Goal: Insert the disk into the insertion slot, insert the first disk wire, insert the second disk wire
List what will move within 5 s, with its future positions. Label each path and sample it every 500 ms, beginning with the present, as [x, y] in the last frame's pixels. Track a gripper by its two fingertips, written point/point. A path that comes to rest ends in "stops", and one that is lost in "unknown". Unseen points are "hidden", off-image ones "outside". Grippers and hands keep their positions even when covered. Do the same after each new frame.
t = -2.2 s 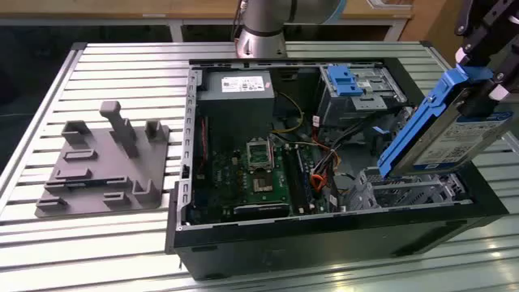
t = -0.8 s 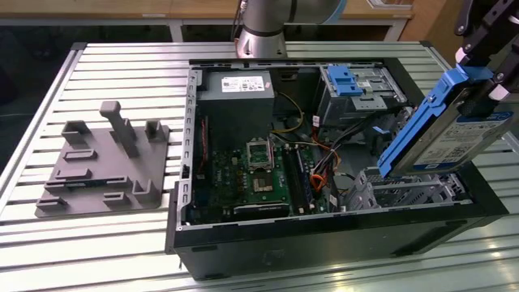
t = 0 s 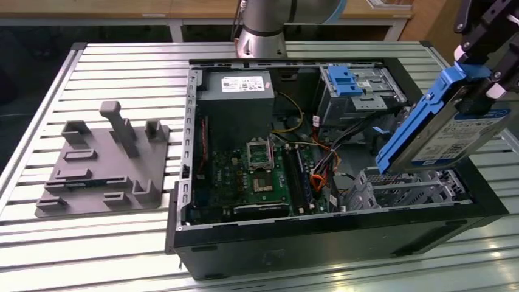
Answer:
hard disk in blue caddy: [449, 125] [448, 123] [447, 121] [446, 119] [445, 116] [449, 116] [453, 115] stops
gripper: [449, 87]/[465, 106] [447, 83]/[462, 103] [446, 79]/[459, 100] [445, 79]/[459, 99] [446, 79]/[460, 99] [450, 79]/[464, 99] [455, 79]/[469, 99] [457, 80]/[472, 100] [457, 80]/[472, 100] [456, 81]/[471, 101] [455, 83]/[469, 103]

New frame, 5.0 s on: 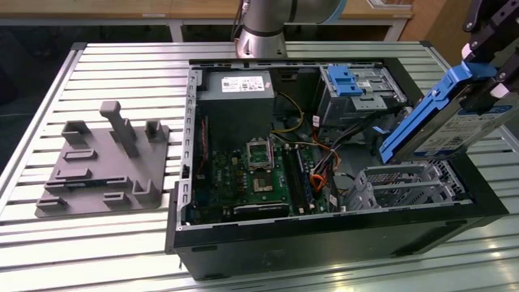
hard disk in blue caddy: [453, 118] [452, 120] [451, 121] [449, 122] [448, 124] [447, 125] [445, 126] [444, 128] [443, 130] stops
gripper: [455, 83]/[469, 103] [453, 85]/[467, 105] [452, 87]/[466, 107] [450, 89]/[464, 109] [449, 90]/[463, 110] [448, 92]/[461, 112] [446, 94]/[459, 114] [445, 96]/[458, 116] [443, 98]/[456, 118] [442, 100]/[454, 120] [440, 102]/[453, 121]

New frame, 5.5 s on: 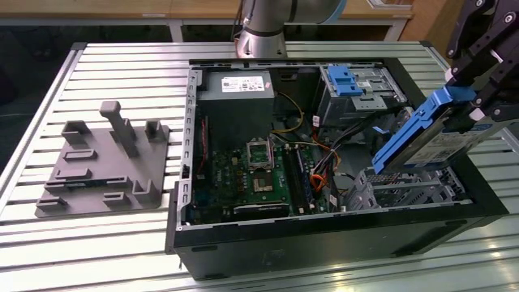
hard disk in blue caddy: [440, 135] [438, 136] [437, 137] [435, 139] [435, 140] [434, 141] [433, 143] [432, 144] [431, 145] stops
gripper: [439, 103]/[452, 123] [439, 105]/[451, 125] [438, 107]/[450, 126] [436, 109]/[448, 128] [435, 111]/[447, 130] [433, 112]/[445, 132] [432, 114]/[444, 133] [431, 116]/[442, 135] [430, 117]/[441, 136] [428, 119]/[439, 138] [427, 121]/[438, 140]

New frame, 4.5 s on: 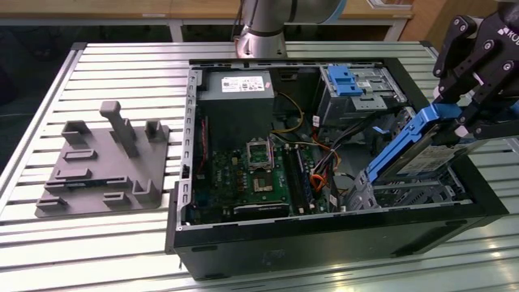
hard disk in blue caddy: [430, 146] [428, 148] [426, 149] [425, 150] [423, 152] [421, 155] [419, 157] [402, 178] [388, 195] stops
gripper: [428, 119]/[439, 138] [427, 121]/[438, 140] [425, 123]/[436, 142] [423, 126]/[434, 145] [421, 129]/[431, 148] [419, 132]/[429, 151] [416, 135]/[426, 154] [414, 133]/[427, 158] [413, 127]/[432, 164] stops

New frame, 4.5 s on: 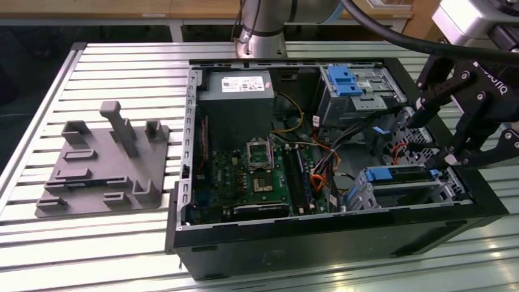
gripper: [413, 127]/[432, 164] [413, 128]/[431, 164] [413, 128]/[431, 164] [414, 130]/[433, 166] [415, 137]/[437, 173] [410, 129]/[431, 162] [404, 118]/[423, 149] [403, 123]/[425, 153] [410, 129]/[434, 157] [424, 129]/[449, 157] [431, 135]/[459, 163]

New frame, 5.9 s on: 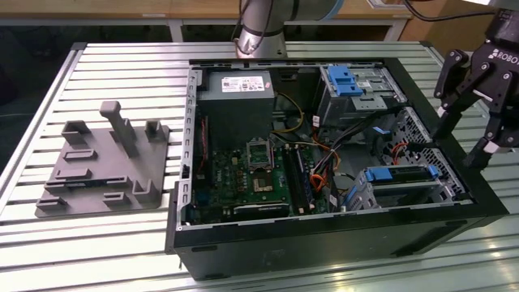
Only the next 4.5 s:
gripper: [439, 139]/[471, 165] [435, 138]/[466, 163] [431, 140]/[458, 165] [429, 139]/[453, 163] [426, 133]/[450, 154] [421, 125]/[444, 143] [421, 122]/[443, 139] [419, 124]/[440, 140] [416, 126]/[436, 142] [416, 132]/[430, 144]

